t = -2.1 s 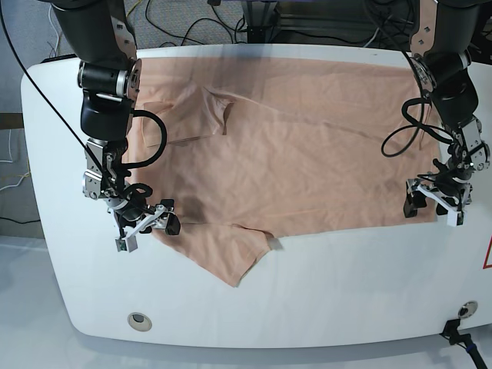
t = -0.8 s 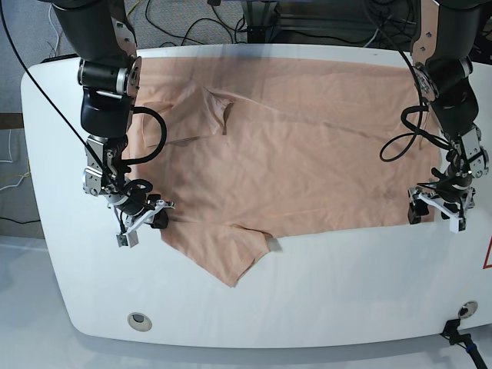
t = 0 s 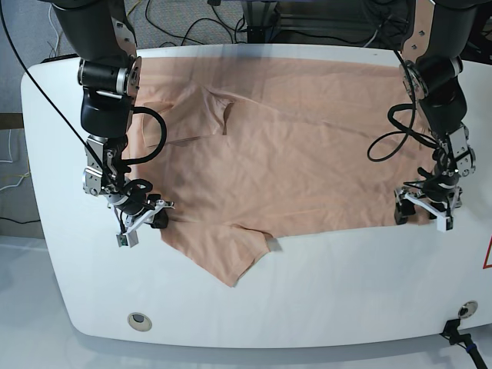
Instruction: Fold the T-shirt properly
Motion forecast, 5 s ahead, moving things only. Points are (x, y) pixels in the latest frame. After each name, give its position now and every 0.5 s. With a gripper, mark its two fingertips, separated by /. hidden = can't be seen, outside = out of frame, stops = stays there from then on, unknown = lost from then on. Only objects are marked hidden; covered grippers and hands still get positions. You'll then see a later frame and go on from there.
peach T-shirt: (276, 152) (276, 152) (274, 156) (274, 152) (273, 147) (272, 143) (270, 126) (270, 119) stops
robot's left gripper: (431, 219)/(403, 223) (412, 220)/(404, 221) (420, 235)/(416, 235) (417, 229)/(416, 229) (425, 233)/(424, 233) (429, 210)/(428, 210) (429, 171)/(428, 171) (435, 148)/(426, 144) (439, 193)/(417, 183) (424, 190)/(402, 180) (424, 190)/(402, 180)
robot's right gripper: (163, 229)/(162, 229) (162, 227)/(161, 227) (162, 228)/(160, 228) (162, 228)/(161, 228) (159, 240)/(158, 240) (151, 213)/(150, 214) (150, 158)/(149, 158) (164, 135)/(136, 148) (182, 185)/(150, 200) (204, 191)/(176, 200) (224, 189)/(199, 193)

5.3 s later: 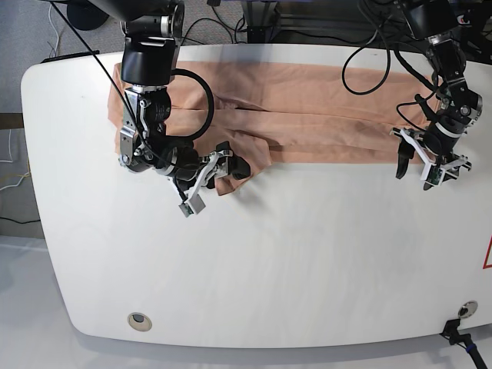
peach T-shirt: (271, 116) (271, 114) (272, 113) (272, 112) (271, 110) (271, 109) (271, 109) (271, 109) (271, 113) (273, 127) (267, 131)
robot's left gripper: (424, 190)/(402, 180) (424, 190)/(402, 180) (423, 189)/(401, 179) (423, 189)/(401, 179) (422, 183)/(400, 173) (422, 184)/(400, 174) (424, 189)/(402, 179) (393, 137)/(393, 137) (387, 118)/(387, 118) (374, 141)/(373, 140) (379, 144)/(379, 144)
robot's right gripper: (243, 179)/(219, 184) (228, 174)/(227, 175) (226, 137)/(225, 137) (232, 96)/(231, 96) (240, 78)/(225, 89) (241, 60)/(225, 71) (211, 111)/(198, 119) (201, 132)/(201, 132) (202, 116)/(202, 116) (203, 137)/(203, 137) (189, 144)/(189, 144)

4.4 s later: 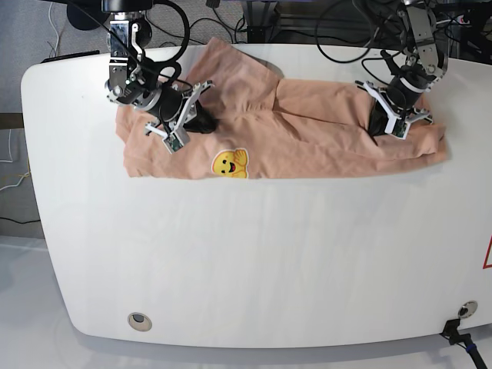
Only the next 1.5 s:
peach T-shirt: (274, 126) (268, 130) (262, 134) (257, 138)
robot's left gripper: (374, 135)/(374, 135) (379, 144)/(379, 144) (383, 149)/(383, 149) (407, 154)/(406, 154)
robot's right gripper: (206, 134)/(206, 134) (189, 144)/(189, 144) (188, 144)/(188, 144) (198, 148)/(198, 148)

